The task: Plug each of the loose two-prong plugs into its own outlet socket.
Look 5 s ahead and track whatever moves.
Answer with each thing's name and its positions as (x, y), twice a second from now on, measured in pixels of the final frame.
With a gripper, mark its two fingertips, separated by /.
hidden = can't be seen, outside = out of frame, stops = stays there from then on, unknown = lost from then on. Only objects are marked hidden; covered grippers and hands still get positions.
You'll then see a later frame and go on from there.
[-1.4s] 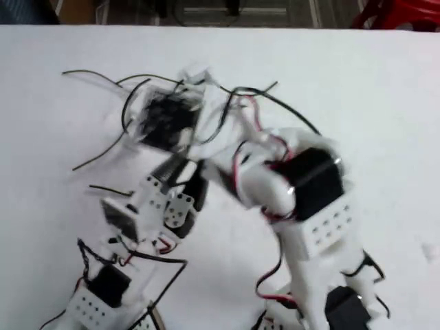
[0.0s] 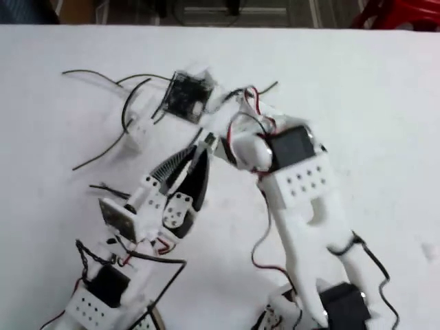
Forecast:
white two-prong plug with black wires: (207, 142) (193, 142) (178, 141) (173, 143) hidden hidden hidden hidden hidden hidden hidden
left gripper: (195, 145)/(208, 149) (183, 144)/(194, 147) (170, 142)/(181, 145) (167, 139)/(178, 141) (177, 156)/(189, 158) (180, 176)/(192, 179) (179, 183)/(191, 186) (180, 187)/(192, 190) (182, 190)/(195, 193) (181, 184)/(193, 187) (184, 184)/(196, 187)
right gripper: (222, 142)/(230, 136) (244, 148)/(251, 142) (265, 153)/(273, 149) (284, 161)/(290, 157) (305, 176)/(312, 174) (315, 190)/(322, 190) (313, 197)/(320, 197) stops

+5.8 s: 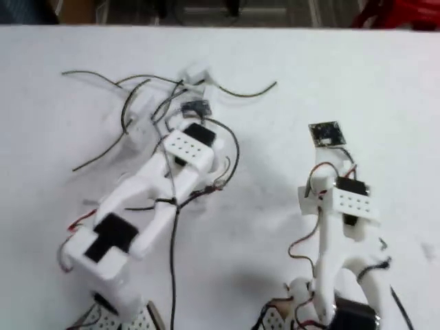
white outlet socket with black wires: (192, 195) (193, 197) (188, 197) (184, 199) (182, 200) (183, 197) (185, 193) hidden (176, 88) stops
left gripper: (190, 187)/(209, 190) (188, 183)/(212, 190) (180, 184)/(203, 216) (176, 190)/(195, 233) (177, 186)/(194, 227) (180, 182)/(190, 224) (183, 182)/(189, 214) (175, 130)/(185, 151) (166, 90)/(176, 108) (153, 80)/(164, 93) (133, 70)/(150, 74)

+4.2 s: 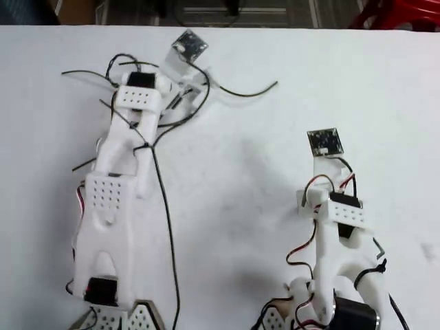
left gripper: (164, 86)/(173, 105) (145, 76)/(159, 85) (126, 66)/(144, 66) (110, 58)/(132, 51) outside outside (72, 223)/(95, 225) (82, 208)/(96, 209) (96, 198)/(103, 199) (111, 201)/(118, 202) (112, 207)/(119, 208)
right gripper: (311, 202)/(318, 202) (311, 202)/(318, 202) (311, 202)/(318, 202) (312, 195)/(318, 195) (312, 162)/(319, 161) (311, 147)/(317, 145) (300, 200)/(306, 198) (293, 217)/(299, 215) (283, 219)/(289, 217) (269, 215)/(275, 212) (268, 215)/(274, 211)

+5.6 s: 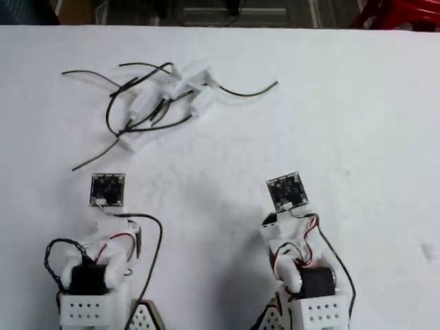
right gripper: (271, 217)/(277, 214) (273, 230)/(279, 228) (289, 229)/(296, 228) (297, 229)/(304, 230) (300, 229)/(307, 230) (288, 228)/(294, 228) (278, 229)/(285, 228) stops

